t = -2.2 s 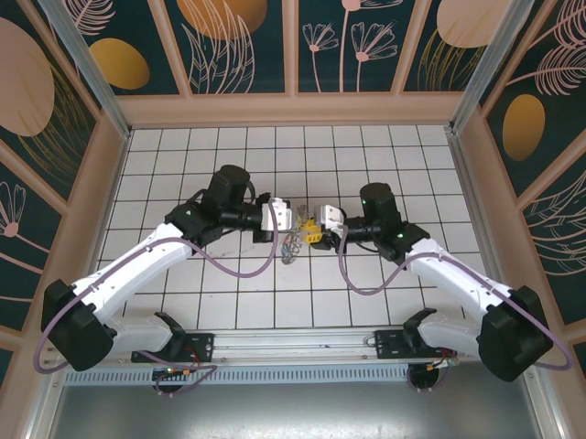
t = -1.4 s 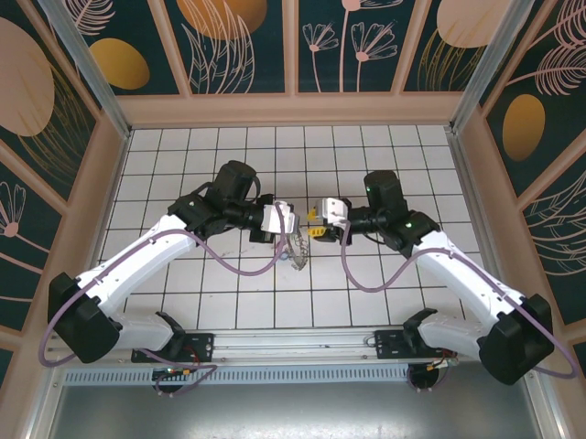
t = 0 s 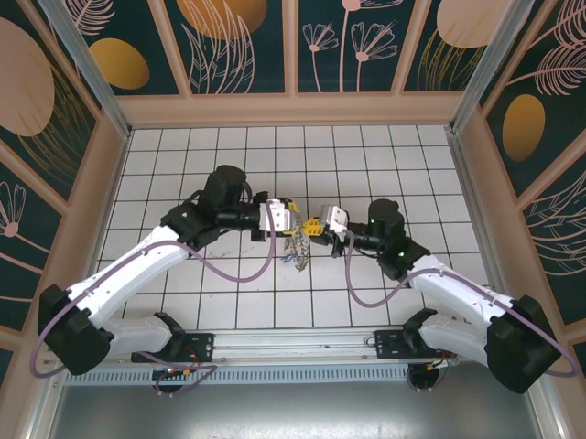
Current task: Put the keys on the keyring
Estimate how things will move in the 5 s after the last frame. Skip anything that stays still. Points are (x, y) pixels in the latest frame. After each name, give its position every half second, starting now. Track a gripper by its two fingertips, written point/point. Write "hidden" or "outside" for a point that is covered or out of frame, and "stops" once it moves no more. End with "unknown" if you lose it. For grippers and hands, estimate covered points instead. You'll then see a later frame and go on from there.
key with red tag: (287, 245) (308, 251) (310, 249) (314, 246) (316, 248) (304, 245) (309, 247) (312, 247) (301, 245) (299, 248) (296, 251)
key with blue tag: (287, 259) hidden hidden (311, 257) (310, 259) hidden hidden hidden hidden hidden hidden
robot's left gripper: (298, 213)/(297, 226) (295, 206)/(296, 224) (301, 217)/(301, 219) (301, 215)/(301, 221) (303, 213)/(303, 221) (301, 208)/(302, 222) (302, 215)/(301, 229) (303, 222)/(303, 228) (299, 218)/(299, 218) (297, 225)/(297, 226) (297, 222)/(297, 227)
robot's right gripper: (303, 228)/(303, 228) (306, 222)/(306, 221) (306, 220)/(307, 220) (305, 220)/(305, 220) (305, 221)/(305, 221) (305, 226)/(305, 225) (306, 226)/(306, 225) (307, 224)/(307, 224) (302, 220)/(304, 212) (301, 228)/(302, 220) (301, 224)/(301, 224)

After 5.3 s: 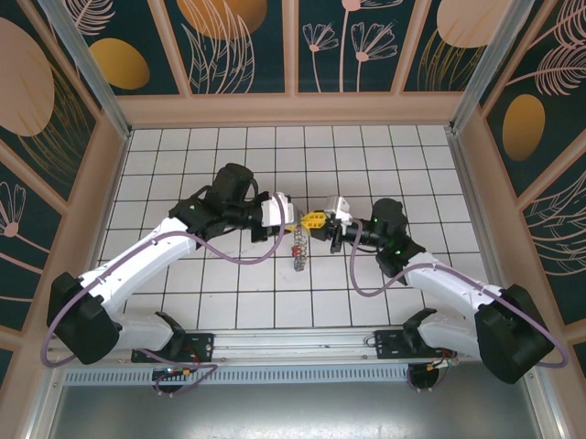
large metal keyring with small rings: (299, 240) (295, 238) (293, 237) (295, 237) (291, 236) (288, 235) stops
key with red tag: (295, 252) (295, 252) (295, 250) (300, 246) (302, 247) (294, 245) (294, 243) (296, 247) (297, 247) (292, 238) (294, 242)
key with blue tag: (298, 262) hidden hidden hidden (294, 258) hidden hidden (293, 257) (295, 257) (287, 246) (288, 249)
robot's left gripper: (294, 219)/(295, 225) (298, 210)/(299, 217) (286, 209)/(288, 224) (293, 222)/(293, 225) (289, 220)/(289, 220) (284, 221)/(284, 221) (284, 223)/(284, 224) (285, 218)/(285, 222) (288, 205)/(289, 213) (287, 214)/(287, 215) (277, 196)/(280, 212)
robot's right gripper: (302, 221)/(302, 221) (304, 216)/(304, 216) (301, 221)/(301, 221) (297, 223)/(297, 223) (292, 228)/(293, 220) (290, 228)/(290, 219) (288, 225)/(288, 225) (293, 222)/(293, 221) (290, 216)/(291, 216) (296, 212)/(296, 211) (291, 216)/(291, 215)

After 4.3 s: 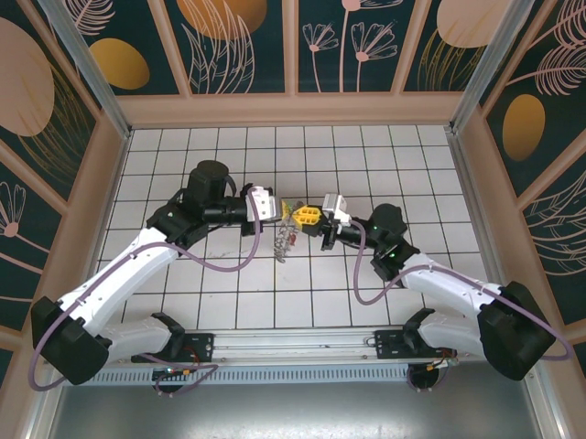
key with green tag: (290, 207) (290, 214) (288, 220) (290, 219) (292, 217) (292, 217) (291, 218) hidden hidden hidden hidden
robot's left gripper: (288, 210)/(288, 211) (280, 206)/(283, 218) (287, 198)/(289, 213) (289, 207)/(289, 209) (289, 208)/(289, 217) (289, 207)/(289, 220) (290, 213)/(290, 213) (282, 214)/(282, 215) (281, 216)/(281, 217) stops
robot's right gripper: (293, 215)/(293, 215) (294, 213)/(294, 212) (291, 218)/(291, 218) (293, 217)/(293, 217) (296, 214)/(296, 214) (295, 213)/(295, 213) (293, 214)/(293, 214) (291, 221)/(292, 212) stops

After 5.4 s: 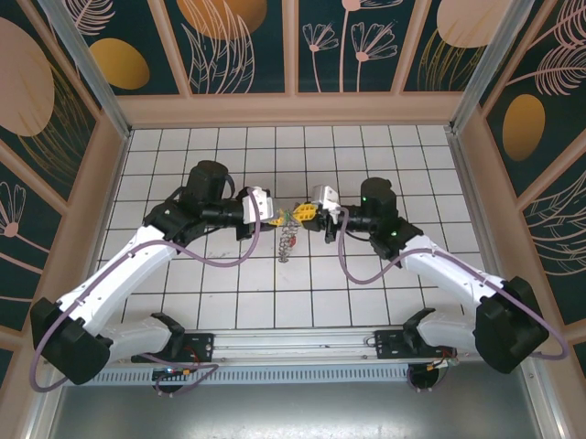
key with red tag: (292, 242) (293, 237) (296, 237) (298, 237) (298, 238) (306, 237) (289, 240) (288, 243) (286, 242) (289, 243) (291, 243)
robot's left gripper: (282, 215)/(282, 219) (285, 204)/(286, 213) (287, 209)/(287, 210) (289, 206)/(289, 210) (286, 195)/(289, 212) (286, 197)/(288, 211) (289, 210)/(289, 210) (280, 215)/(280, 215) stops

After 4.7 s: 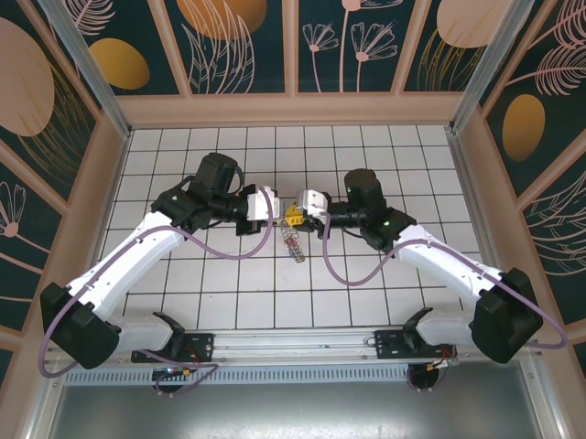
large metal keyring with small rings: (289, 234) (279, 231) (284, 231) (287, 230) (283, 229) (282, 228) (285, 228) (280, 231) (277, 227) (280, 227) (287, 232)
key with red tag: (291, 243) (291, 242) (295, 241) (296, 241) (291, 241) (291, 239) (304, 231) hidden (279, 234) (285, 235) (294, 246)
robot's left gripper: (282, 216)/(282, 217) (281, 210)/(281, 220) (276, 206)/(278, 220) (281, 211)/(281, 212) (281, 201)/(282, 211) (278, 200)/(280, 209) (283, 210)/(283, 211) (277, 211)/(277, 211) (277, 213)/(277, 213) (278, 202)/(279, 214) (272, 201)/(275, 218)
robot's right gripper: (286, 220)/(286, 216) (285, 218)/(285, 218) (289, 216)/(289, 216) (289, 211)/(290, 210) (286, 205)/(287, 205) (286, 210)/(286, 210) (287, 211)/(287, 210) (288, 217)/(289, 209) (283, 218)/(284, 211) (284, 212)/(284, 212) (288, 210)/(288, 210)

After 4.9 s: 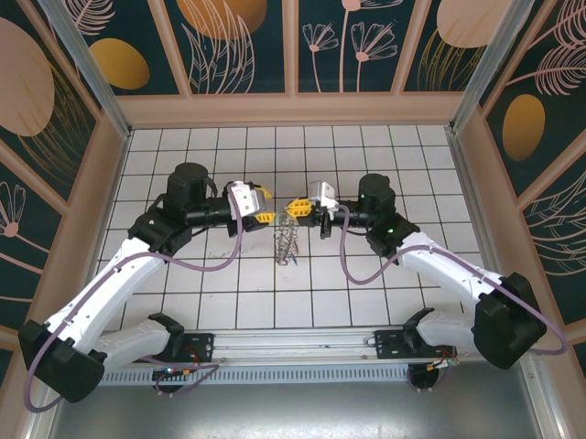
large metal keyring with small rings: (287, 233) (287, 225) (287, 226) (285, 228) (281, 220) (283, 222) (275, 221) (269, 215) (273, 188) (277, 161) (279, 162)
key with red tag: (295, 248) (289, 237) (292, 239) (294, 246) (285, 231) (293, 241) hidden hidden hidden hidden (289, 182)
key with blue tag: (294, 260) hidden hidden (289, 254) (281, 242) (290, 250) hidden hidden hidden hidden (281, 192)
key with green tag: (282, 215) (284, 209) (283, 207) (281, 202) (278, 201) (277, 198) (274, 196) (271, 188) (274, 154) (276, 119) (278, 122)
robot's left gripper: (270, 198)/(274, 214) (276, 205)/(279, 222) (281, 205)/(283, 216) (282, 206)/(282, 207) (278, 204)/(279, 205) (276, 200)/(277, 201) (270, 201)/(270, 202) (269, 191)/(269, 192) (272, 179)/(272, 180) (277, 124)/(277, 124) (278, 108)/(278, 109)
robot's right gripper: (288, 211)/(288, 210) (290, 208)/(290, 207) (289, 205)/(289, 205) (286, 204)/(286, 204) (287, 199)/(287, 199) (286, 194)/(286, 194) (280, 199)/(280, 199) (277, 208)/(277, 207) (285, 208)/(289, 200) (323, 205)/(330, 194) (327, 207)/(334, 195)

